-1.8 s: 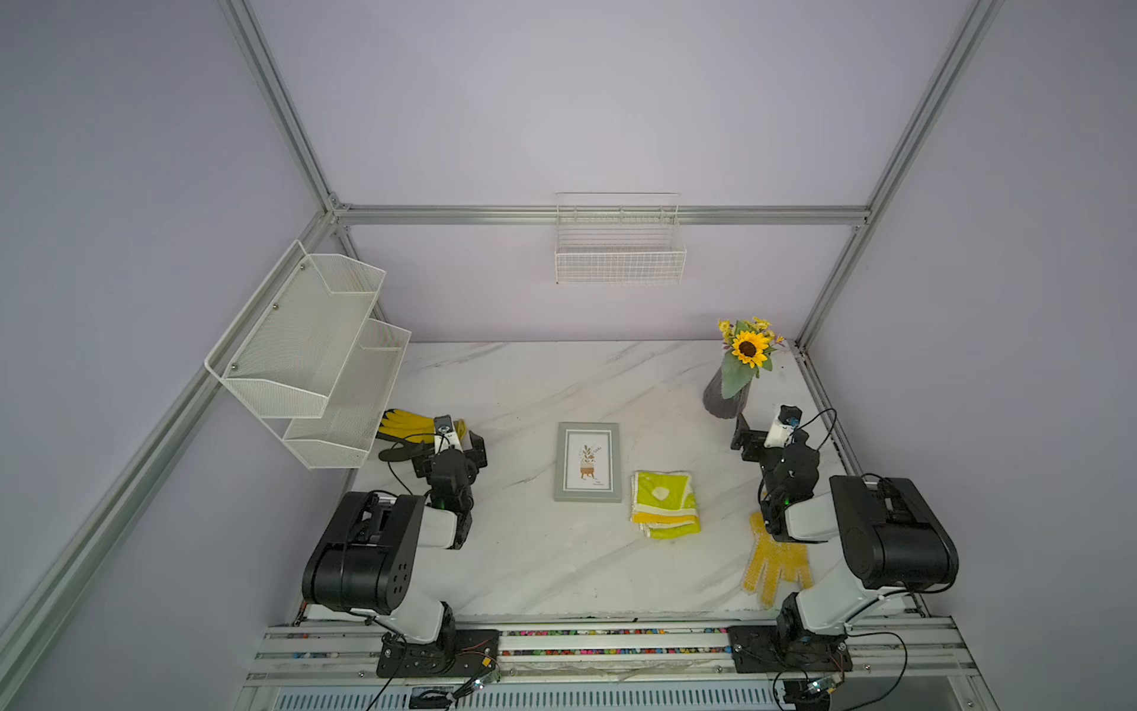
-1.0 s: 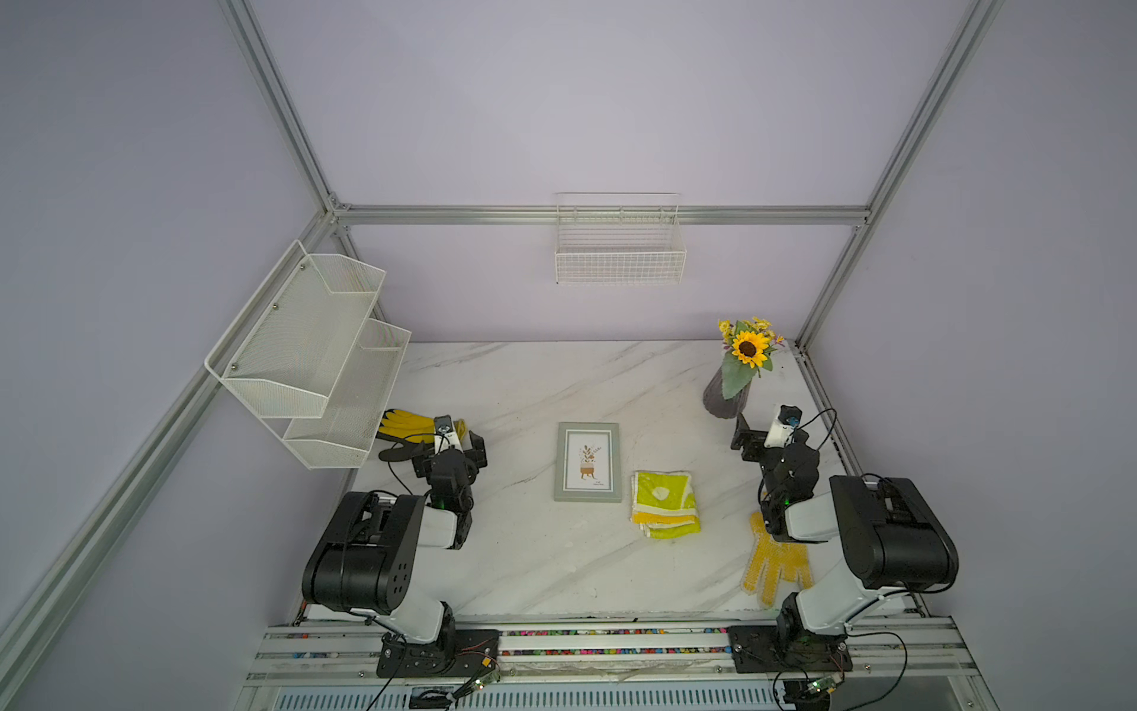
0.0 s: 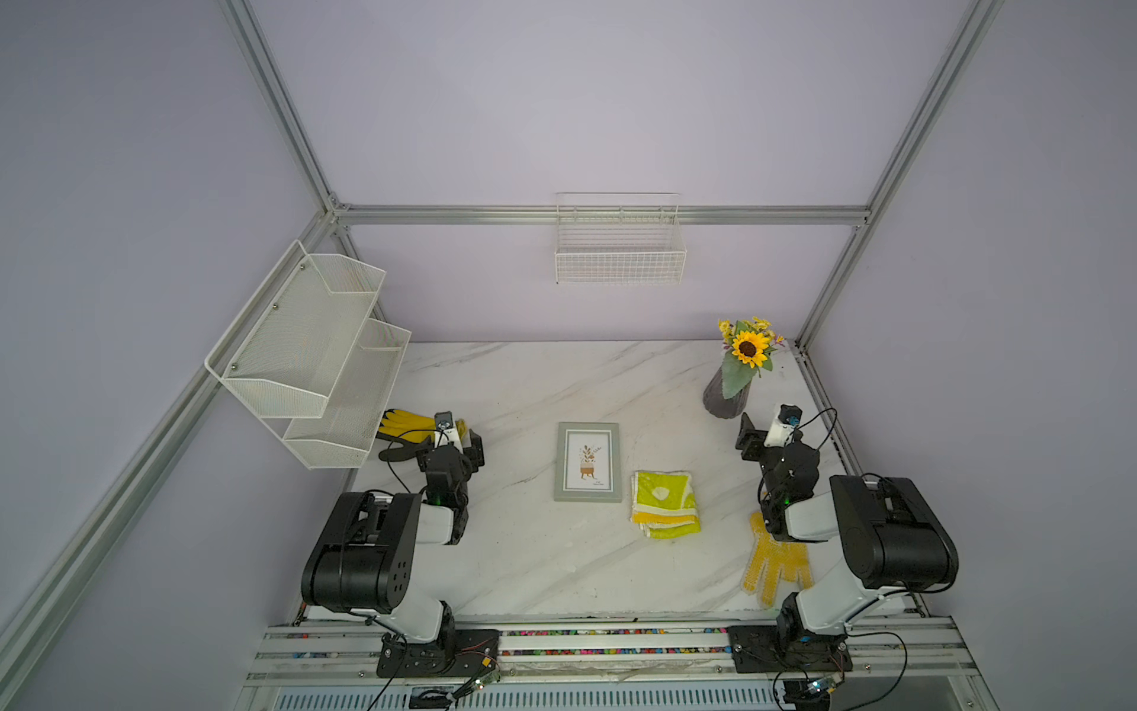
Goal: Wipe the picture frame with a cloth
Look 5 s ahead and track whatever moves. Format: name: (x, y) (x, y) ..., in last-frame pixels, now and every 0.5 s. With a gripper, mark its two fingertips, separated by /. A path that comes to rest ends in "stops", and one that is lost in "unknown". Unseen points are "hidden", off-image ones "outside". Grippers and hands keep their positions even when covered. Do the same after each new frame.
yellow-green patterned cloth: (664, 503) (664, 503) (664, 503) (664, 503) (664, 503) (662, 502) (657, 500) (663, 492) (660, 436) (640, 407) (611, 391)
robot's left gripper: (432, 437)/(470, 433) (452, 393)/(469, 389) (516, 421)/(530, 417) (527, 432)/(542, 428) (530, 434)/(544, 429) (530, 433)/(545, 428) (530, 443)/(544, 438) (531, 443)/(547, 437) (545, 449)/(563, 444) (552, 462)/(568, 460) (556, 462)/(567, 460)
robot's right gripper: (745, 414)/(778, 417) (742, 379)/(773, 385) (676, 470)/(712, 475) (657, 471)/(702, 475) (655, 486)/(699, 486) (648, 501)/(688, 497) (649, 503)/(662, 502) (663, 501)/(668, 501) (662, 428)/(668, 429) (642, 402)/(647, 402) (610, 388)/(615, 388)

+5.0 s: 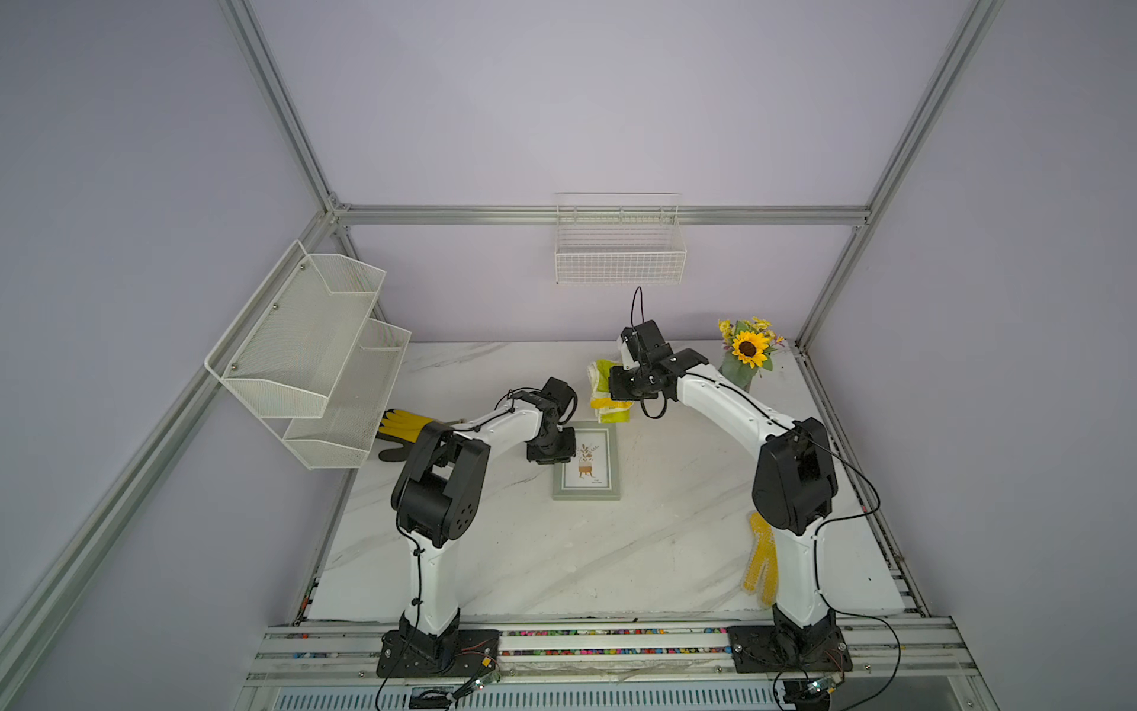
yellow-green patterned cloth: (611, 391) (594, 405) (587, 416) (618, 419) (606, 446) (604, 456) (598, 475) (596, 488) (618, 455) (604, 384) (605, 393)
robot's right gripper: (610, 388)/(615, 388) (558, 414)/(563, 414) (569, 419)/(573, 419) (615, 416)/(619, 416) (575, 438)/(580, 438) (602, 448)/(607, 447) (594, 475)/(599, 474) (580, 478)/(586, 478) (633, 462)/(638, 462) (596, 384)/(600, 385) (567, 394)/(571, 394)

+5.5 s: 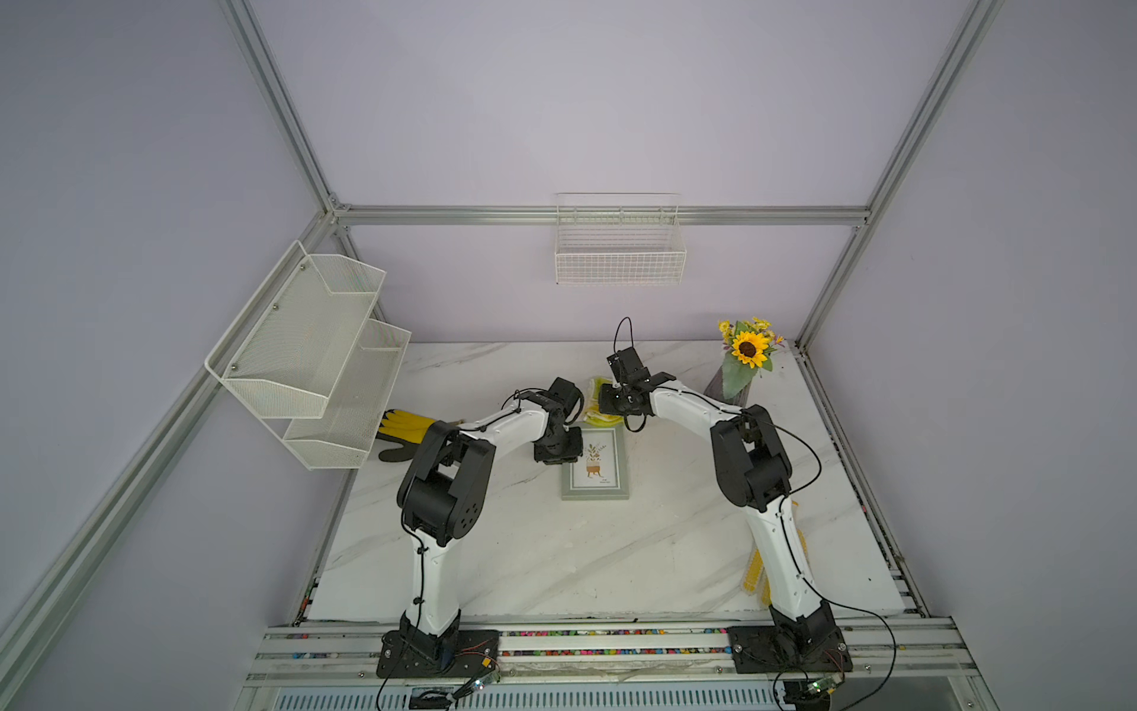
yellow-green patterned cloth: (606, 403) (632, 414) (637, 453) (632, 497) (598, 530) (581, 529) (642, 526) (594, 527) (553, 526) (544, 524) (559, 503)
robot's left gripper: (564, 462)/(575, 461) (564, 462)/(575, 461) (565, 461)/(576, 460) (564, 461)/(574, 459) (567, 460)/(578, 459) (568, 460)/(578, 459) (567, 460)/(578, 459) (558, 466)/(582, 462) (494, 424)/(526, 416) (471, 461)/(504, 450) (468, 452)/(504, 439)
robot's right gripper: (605, 402)/(610, 402) (630, 413)/(635, 414) (630, 450)/(634, 450) (627, 495)/(633, 496) (585, 524)/(590, 524) (576, 516)/(581, 516) (644, 515)/(650, 516) (589, 516)/(595, 515) (548, 522)/(559, 519) (535, 523)/(557, 516) (564, 531)/(569, 529)

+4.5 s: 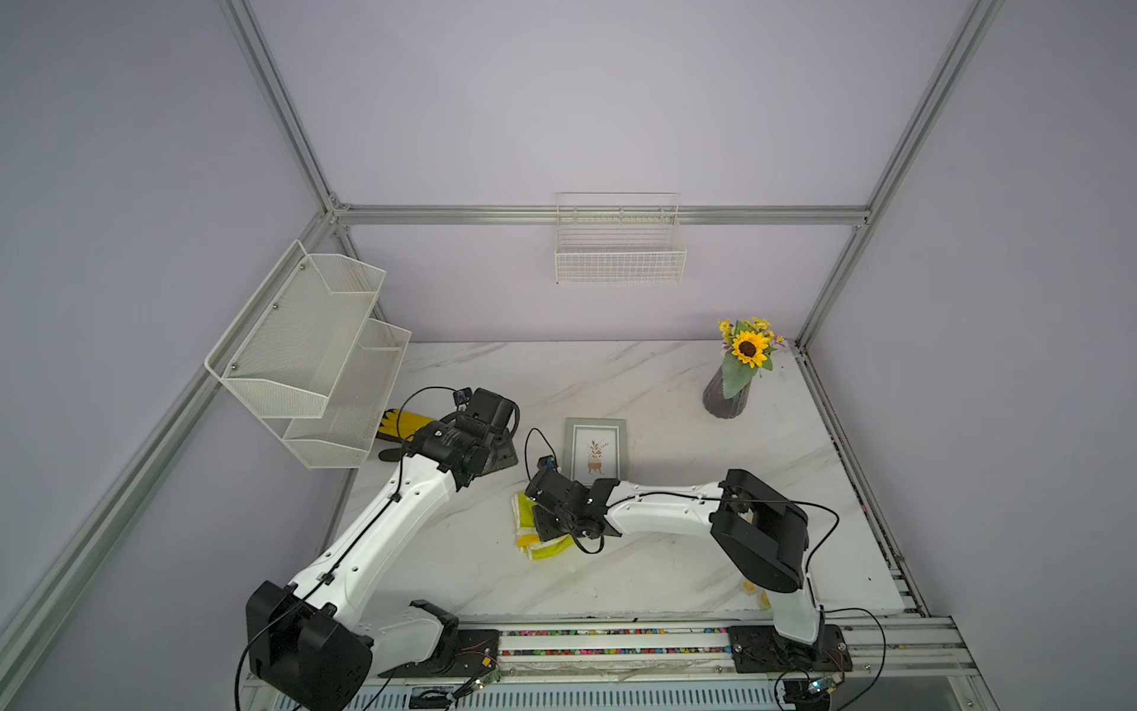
yellow-green patterned cloth: (544, 524) (561, 501) (575, 465) (571, 456) (564, 446) (550, 416) (543, 417) (543, 439) (545, 427) (573, 413) (587, 414)
robot's left gripper: (471, 461)/(504, 450) (468, 452)/(506, 439) (533, 449)/(566, 437) (545, 453)/(574, 443) (550, 443)/(570, 437) (558, 432)/(560, 431) (539, 400)/(542, 400) (547, 414)/(549, 414) (545, 410)/(547, 410) (572, 385)/(574, 385) (605, 395)/(607, 394)
robot's right gripper: (535, 522)/(555, 516) (566, 530)/(570, 528) (579, 456)/(584, 455) (571, 450)/(575, 449) (568, 449)/(572, 448) (573, 448)/(592, 444) (614, 451)/(635, 452) (614, 460)/(634, 461) (615, 454)/(626, 454) stops

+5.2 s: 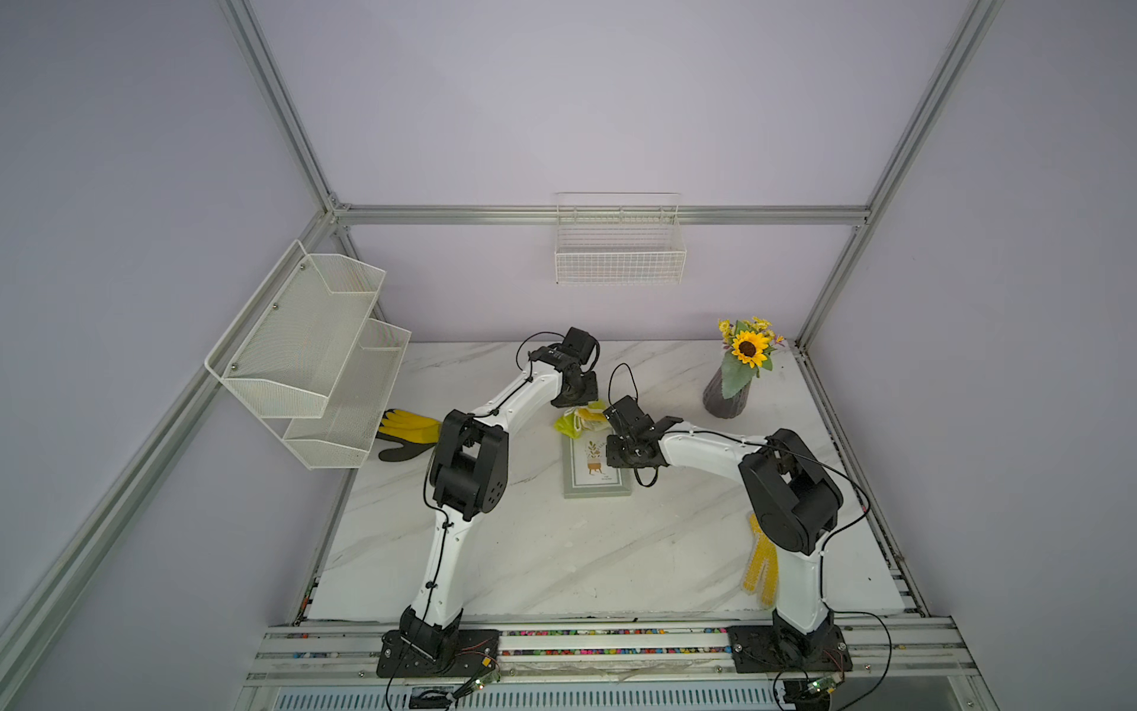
yellow-green patterned cloth: (581, 418) (529, 423) (548, 433) (549, 493) (555, 504) (571, 460) (598, 419) (601, 424) (603, 427) (590, 439) (585, 454)
robot's left gripper: (580, 398)/(582, 397) (522, 410)/(525, 409) (545, 431)/(548, 431) (555, 495)/(558, 495) (568, 466)/(570, 467) (567, 443)/(569, 443) (600, 406)/(602, 406) (620, 420)/(621, 419) (604, 420)/(606, 419) (570, 418)/(572, 418) (580, 451)/(582, 451)

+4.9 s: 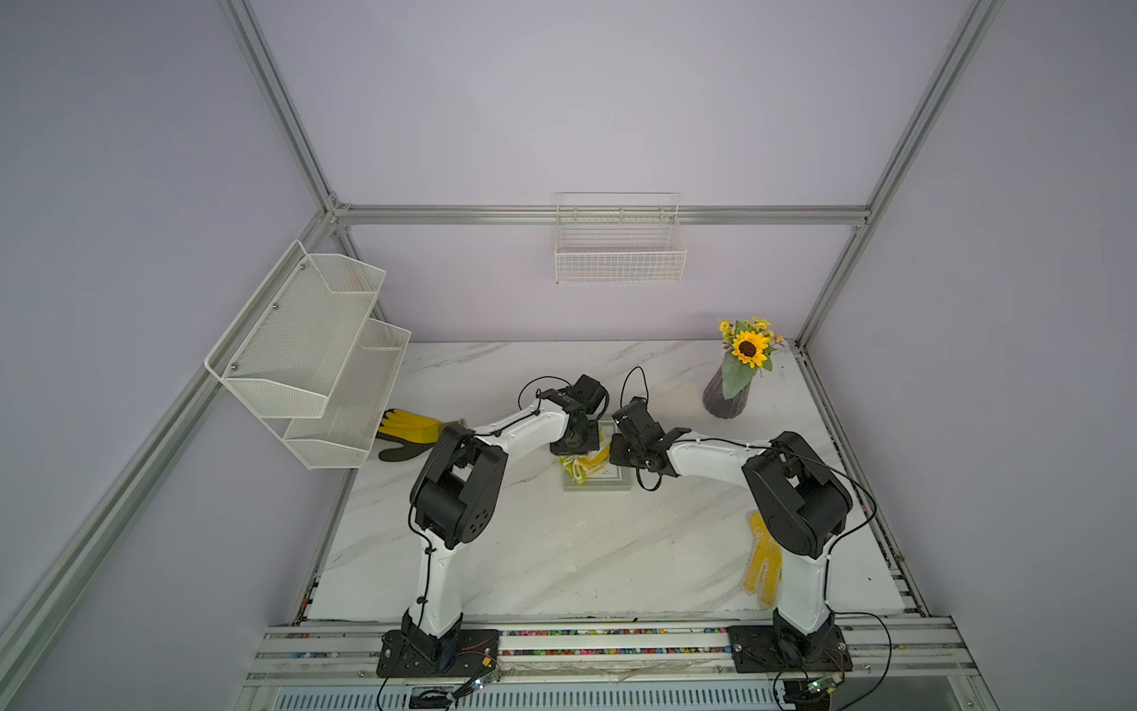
yellow-green patterned cloth: (585, 459) (586, 443) (582, 473) (581, 493) (603, 493) (598, 488) (595, 497) (627, 514) (609, 502) (550, 508) (521, 464)
robot's left gripper: (578, 448)/(580, 448) (577, 433)/(579, 433) (567, 474)/(569, 473) (568, 483)/(571, 482) (598, 480)/(600, 478) (573, 475)/(574, 473) (583, 482)/(585, 481) (620, 505)/(622, 504) (599, 496)/(601, 495) (533, 501)/(535, 500) (510, 444)/(513, 443)

